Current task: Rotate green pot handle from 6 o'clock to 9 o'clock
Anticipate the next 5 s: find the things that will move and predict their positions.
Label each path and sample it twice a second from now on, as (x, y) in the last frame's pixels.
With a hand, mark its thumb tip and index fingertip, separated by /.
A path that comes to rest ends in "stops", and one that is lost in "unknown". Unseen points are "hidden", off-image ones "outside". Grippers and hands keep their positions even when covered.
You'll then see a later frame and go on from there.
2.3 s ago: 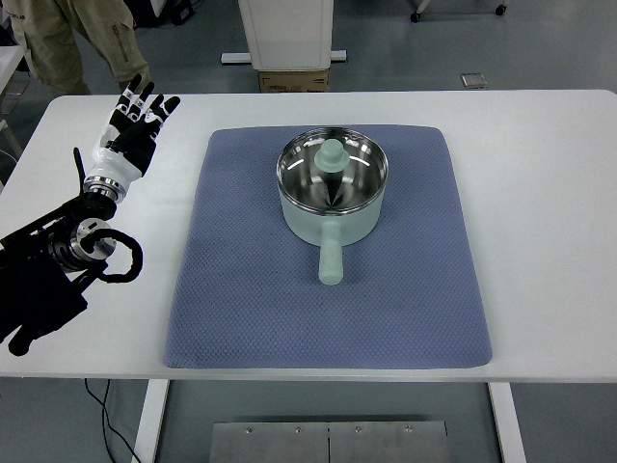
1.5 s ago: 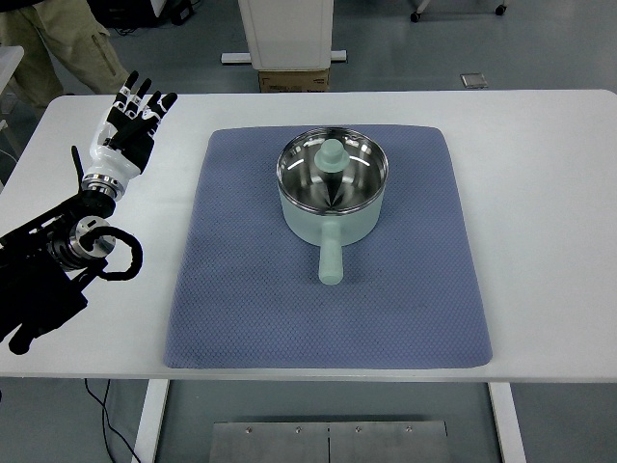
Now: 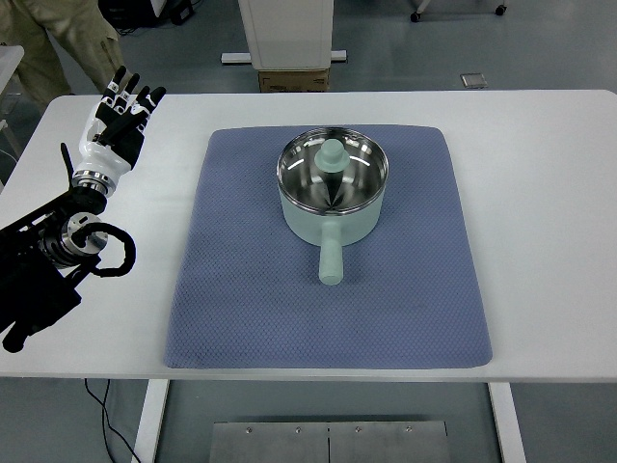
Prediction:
black and white robot hand: (162, 91)/(122, 68) (155, 85)/(116, 62) (160, 71)/(120, 41) (189, 67)/(152, 15) (234, 99)/(214, 8) (252, 128)/(255, 13) (265, 163)/(295, 34) (273, 213)/(336, 97) (278, 259)/(369, 168) (272, 288)/(373, 225) (280, 297)/(381, 246)

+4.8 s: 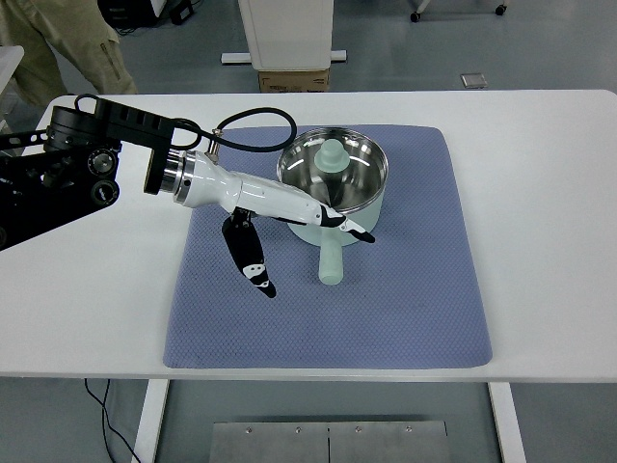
green pot with lid: (332, 195) (332, 195) (332, 195) (332, 195) (331, 194) (329, 194) (325, 193) (320, 190) (315, 187) (310, 183) (307, 181)
black and white robot hand: (273, 295)/(373, 240) (290, 300)/(393, 253) (298, 309)/(404, 272) (282, 318)/(386, 293) (267, 314)/(368, 296) (251, 309)/(351, 296) (229, 299)/(327, 294) (207, 280)/(302, 281) (186, 262)/(278, 265) (166, 245)/(255, 249) (157, 240)/(245, 245)

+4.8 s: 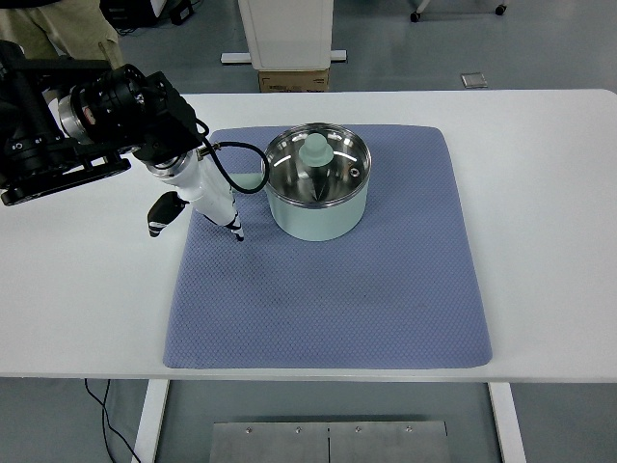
black and white robot hand: (153, 235)/(241, 239) (162, 248)/(252, 254) (197, 277)/(294, 280) (281, 298)/(386, 266) (339, 234)/(423, 152) (322, 112)/(352, 13) (264, 57)/(257, 0) (216, 37)/(185, 0) (182, 55)/(141, 15) (180, 70)/(141, 37) (188, 85)/(148, 58)

